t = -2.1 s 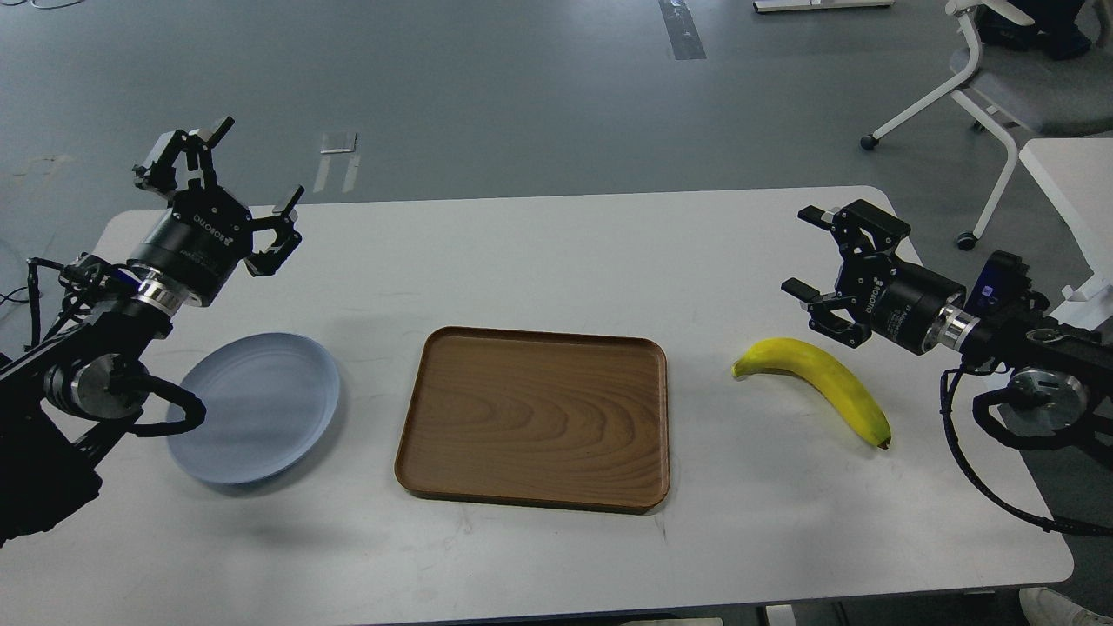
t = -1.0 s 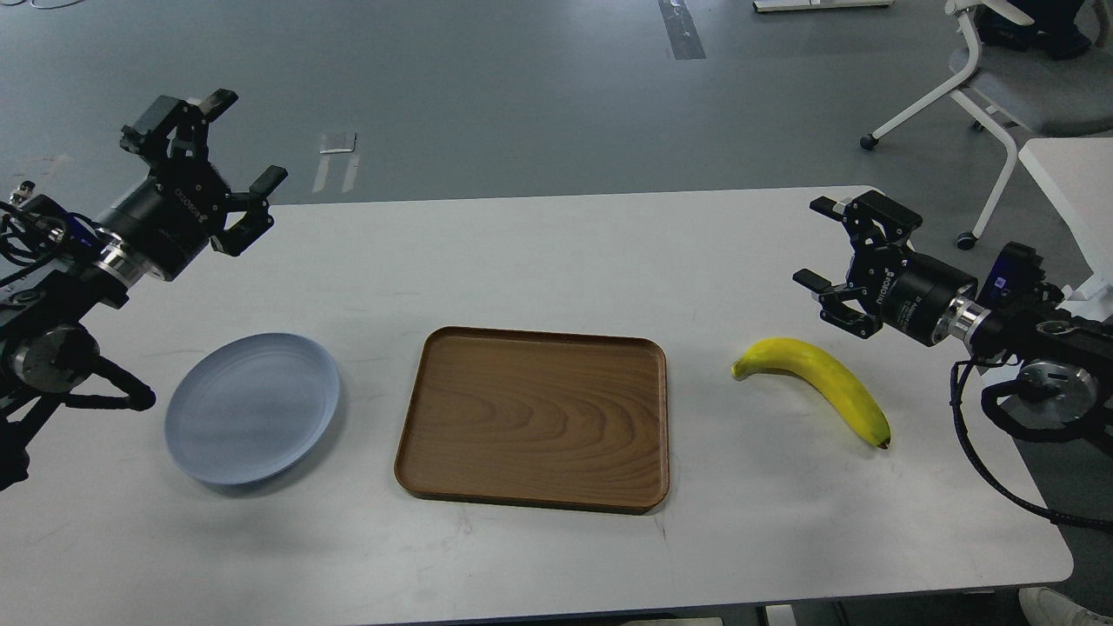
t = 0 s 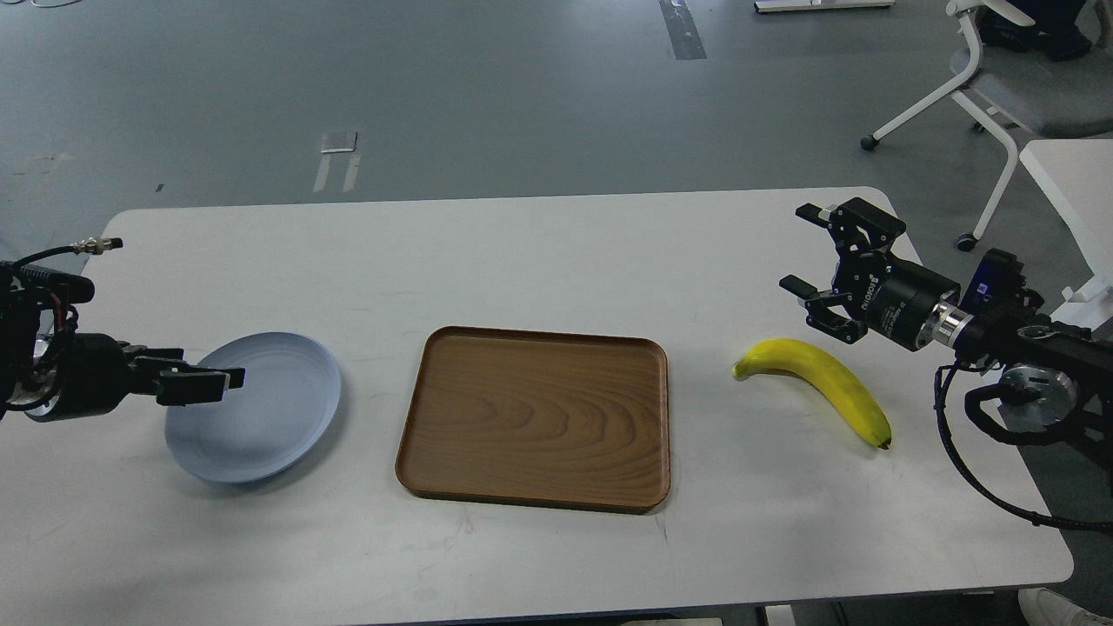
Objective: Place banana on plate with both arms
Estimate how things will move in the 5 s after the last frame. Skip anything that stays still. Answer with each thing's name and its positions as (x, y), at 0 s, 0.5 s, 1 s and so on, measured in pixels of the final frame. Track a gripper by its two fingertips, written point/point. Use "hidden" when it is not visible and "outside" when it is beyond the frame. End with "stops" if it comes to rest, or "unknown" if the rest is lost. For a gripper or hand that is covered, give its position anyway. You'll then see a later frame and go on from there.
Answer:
light blue plate: (254, 409) (254, 409) (254, 409) (249, 416) (272, 392) (389, 338) (545, 368) (562, 388) (573, 398) (579, 405) (579, 407)
robot's left gripper: (246, 374)/(190, 355) (211, 393)/(153, 381) (184, 414)/(133, 406) (174, 410)/(174, 410) (189, 382)/(189, 382) (328, 276)/(328, 276) (498, 317)/(498, 317) (519, 342)/(519, 342) (526, 351)/(526, 351) (544, 350)/(497, 327) (470, 110)/(455, 167)
robot's right gripper: (806, 206)/(788, 273) (807, 208)/(789, 275) (811, 207)/(792, 273) (810, 207)/(792, 274) (808, 208)/(789, 274) (808, 207)/(790, 274) (826, 199)/(806, 266) (845, 197)/(824, 264) stops

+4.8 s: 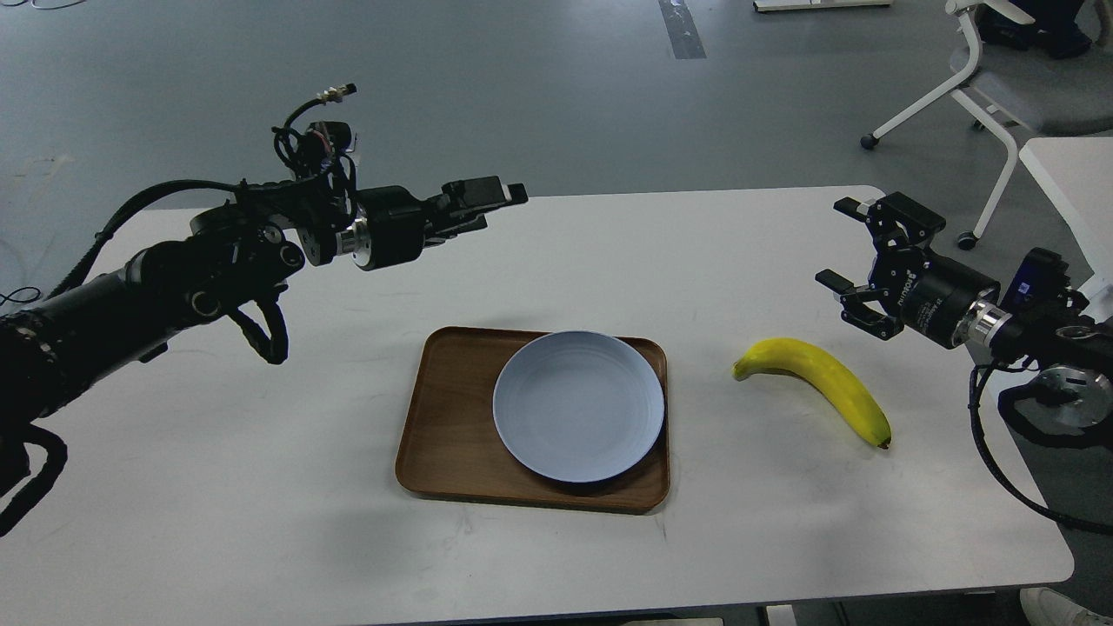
yellow banana: (817, 383) (817, 383) (817, 383) (817, 383) (812, 367) (805, 348) (782, 311) (640, 337) (584, 362) (584, 373) (584, 384)
robot's left gripper: (532, 206)/(490, 228) (283, 84)/(324, 154) (217, 113)/(276, 177) (220, 109)/(279, 173) (220, 110)/(280, 174) (212, 110)/(272, 174) (197, 106)/(258, 171) stops
robot's right gripper: (845, 200)/(824, 267) (866, 205)/(846, 271) (833, 216)/(854, 263) (798, 322)/(851, 307) (808, 375)/(856, 346) (832, 379)/(834, 377) (794, 309)/(794, 309) (638, 327)/(638, 327) (595, 364)/(596, 363) (588, 391)/(615, 367) (576, 373)/(623, 342)

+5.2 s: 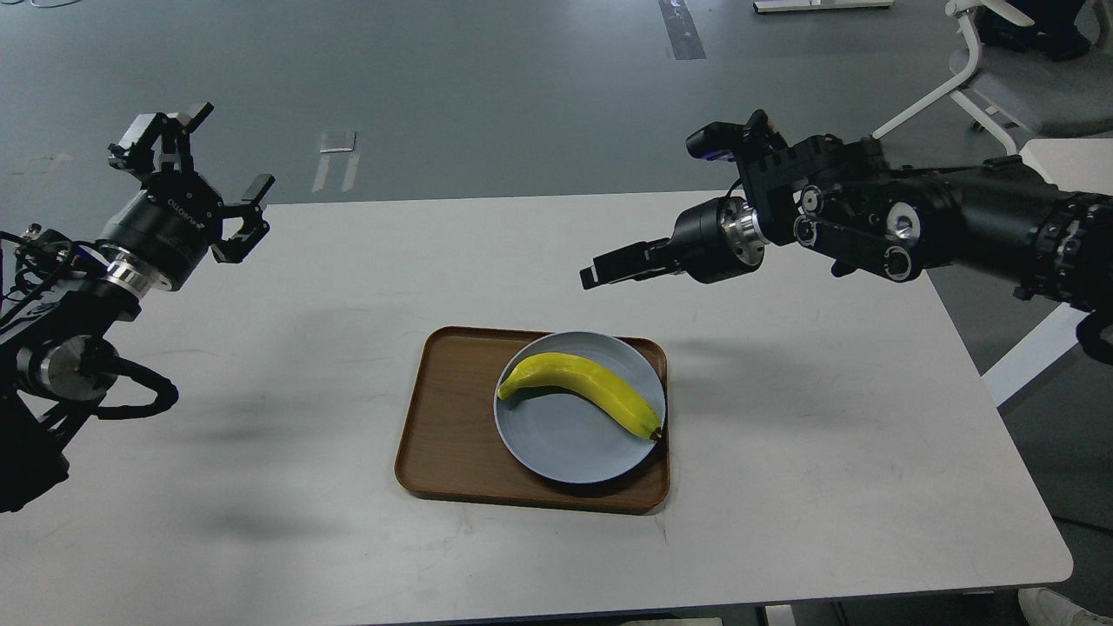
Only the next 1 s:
robot's left gripper: (199, 103)/(260, 168) (226, 121)/(284, 184) (266, 148)/(319, 208)
robot's right gripper: (582, 292)/(635, 282) (699, 176)/(706, 234) (786, 174)/(753, 239)

